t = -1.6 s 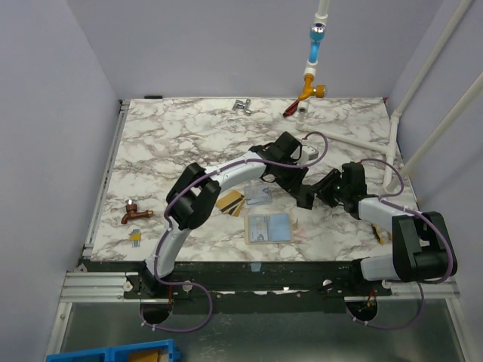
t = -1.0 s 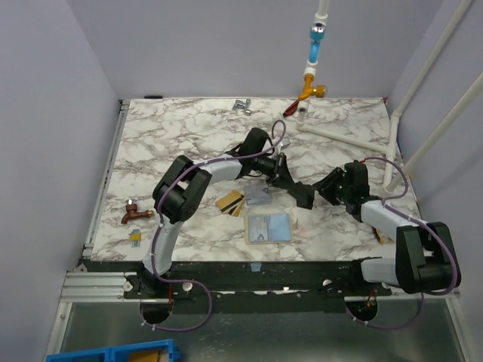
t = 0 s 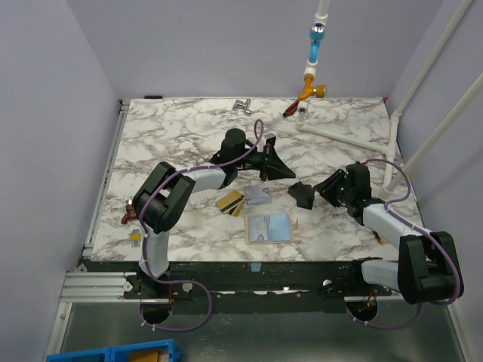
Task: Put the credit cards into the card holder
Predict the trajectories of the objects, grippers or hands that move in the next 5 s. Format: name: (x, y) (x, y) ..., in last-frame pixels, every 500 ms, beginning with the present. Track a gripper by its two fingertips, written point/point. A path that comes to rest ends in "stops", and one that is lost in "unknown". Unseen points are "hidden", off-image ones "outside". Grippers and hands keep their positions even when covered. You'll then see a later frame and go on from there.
robot's left gripper: (295, 173)/(295, 173) (293, 172)/(293, 171) (293, 171)/(293, 171) (293, 171)/(293, 171) (293, 170)/(293, 170) (285, 166)/(285, 165) (283, 165)/(283, 165) (283, 167)/(283, 167) (282, 171)/(284, 167) (285, 195)/(302, 198) (282, 199)/(296, 203)
robot's right gripper: (315, 187)/(321, 193) (316, 186)/(321, 192) (316, 186)/(321, 192) (316, 180)/(322, 187) (314, 169)/(317, 173) (297, 171)/(297, 171) (296, 167)/(296, 167) (295, 169)/(295, 169) (298, 160)/(301, 168) (311, 178)/(318, 184) (312, 187)/(314, 189)

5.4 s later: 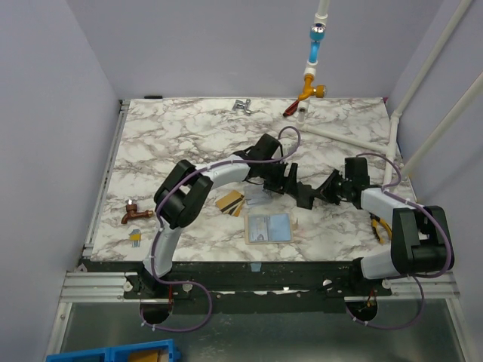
black credit card: (301, 194) (301, 194) (301, 194) (301, 194) (301, 194) (301, 194) (302, 196) (304, 197) (307, 198) (311, 197) (307, 193)
robot's left gripper: (284, 193)/(298, 196) (283, 191)/(297, 194) (282, 191)/(296, 192) (285, 190)/(297, 191) (288, 191)/(296, 191) (292, 191)/(297, 191) (295, 193)/(298, 193) (295, 193)/(297, 193) (300, 192)/(300, 192) (301, 192)/(301, 192) (299, 182)/(299, 182)
robot's right gripper: (313, 193)/(314, 194) (313, 195)/(313, 195) (313, 195)/(313, 195) (313, 195)/(313, 195) (313, 195)/(313, 195) (313, 195)/(313, 195) (314, 197)/(314, 197) (317, 192)/(317, 192) (315, 188)/(318, 190) (315, 180)/(324, 186) (308, 168)/(313, 170)

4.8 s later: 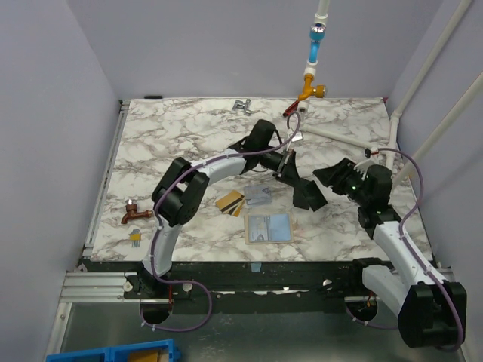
black credit card: (314, 195) (296, 190) (288, 192) (285, 188) (284, 184) (288, 190) (295, 212) (295, 211) (296, 217) (300, 227) (299, 230)
robot's left gripper: (303, 188)/(303, 188) (284, 177)/(284, 177) (276, 183)/(276, 183) (273, 180)/(273, 180) (271, 174)/(271, 175) (262, 172)/(270, 183) (236, 152)/(249, 165) (219, 154)/(237, 168) (224, 190)/(236, 198) (242, 210)/(252, 222) (241, 214)/(249, 226)
robot's right gripper: (315, 171)/(323, 175) (303, 168)/(304, 169) (301, 171)/(300, 171) (281, 180)/(282, 177) (282, 183)/(282, 183) (286, 191)/(286, 191) (294, 211)/(294, 211) (293, 208)/(293, 208) (294, 215)/(294, 215) (298, 226)/(298, 226) (298, 229)/(298, 229)

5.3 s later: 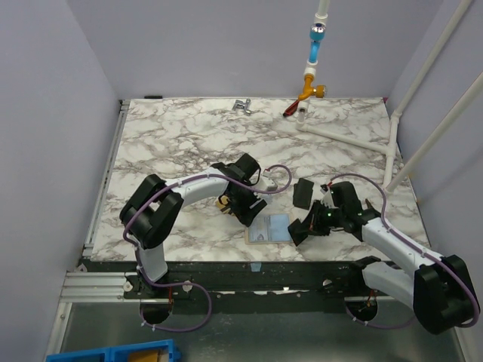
black credit card: (298, 232) (297, 230) (291, 229) (274, 228) (274, 210) (266, 203) (263, 199) (263, 192) (260, 189) (260, 194) (272, 215)
robot's left gripper: (242, 213)/(250, 225) (243, 212)/(251, 223) (245, 211)/(251, 222) (240, 206)/(243, 217) (243, 186)/(251, 207) (256, 188)/(260, 191) (256, 190)/(257, 192) (256, 190)/(256, 190) (254, 188)/(254, 188) (252, 191)/(252, 191) (251, 192)/(254, 199)
robot's right gripper: (296, 231)/(296, 231) (295, 230)/(295, 230) (287, 228)/(287, 228) (273, 227)/(273, 227) (272, 209)/(272, 209) (264, 199)/(264, 199) (261, 198)/(261, 198) (261, 190)/(261, 190) (257, 189)/(258, 188) (254, 190)/(254, 190) (266, 205)/(266, 205)

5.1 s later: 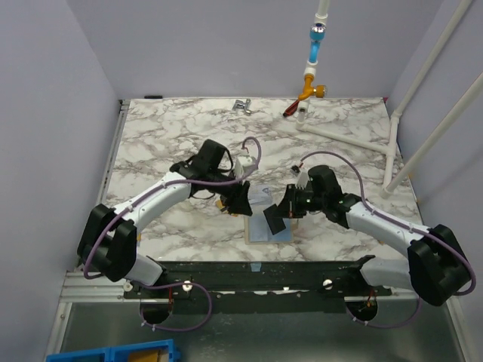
black credit card: (275, 219) (277, 224) (279, 229) (280, 230) (285, 227) (290, 221) (290, 225) (289, 222) stops
open card holder with blue sleeves: (269, 228) (269, 228) (269, 228) (271, 228) (275, 228) (283, 225) stops
robot's left gripper: (248, 205)/(252, 213) (249, 211)/(253, 216) (252, 219)/(253, 220) (250, 220)/(251, 221) (259, 227)/(260, 227) (268, 220)/(271, 223) (254, 235)/(257, 241) (257, 225)/(260, 230) stops
robot's right gripper: (271, 215)/(271, 215) (276, 223)/(276, 223) (277, 226)/(277, 226) (276, 226)/(276, 226) (282, 223)/(282, 223) (289, 217)/(289, 217) (289, 220)/(289, 220) (288, 215)/(288, 215) stops

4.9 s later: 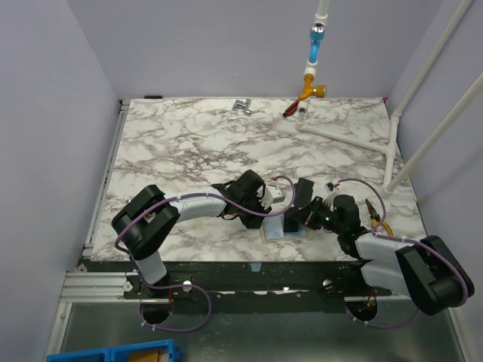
robot's right gripper: (290, 214)/(290, 214) (287, 217)/(287, 217) (286, 218)/(286, 218) (290, 213)/(290, 213) (292, 217)/(292, 217) (289, 215)/(289, 215) (288, 216)/(288, 216) (285, 217)/(285, 217) (286, 218)/(286, 218) (286, 222)/(286, 222) (283, 223)/(283, 223)

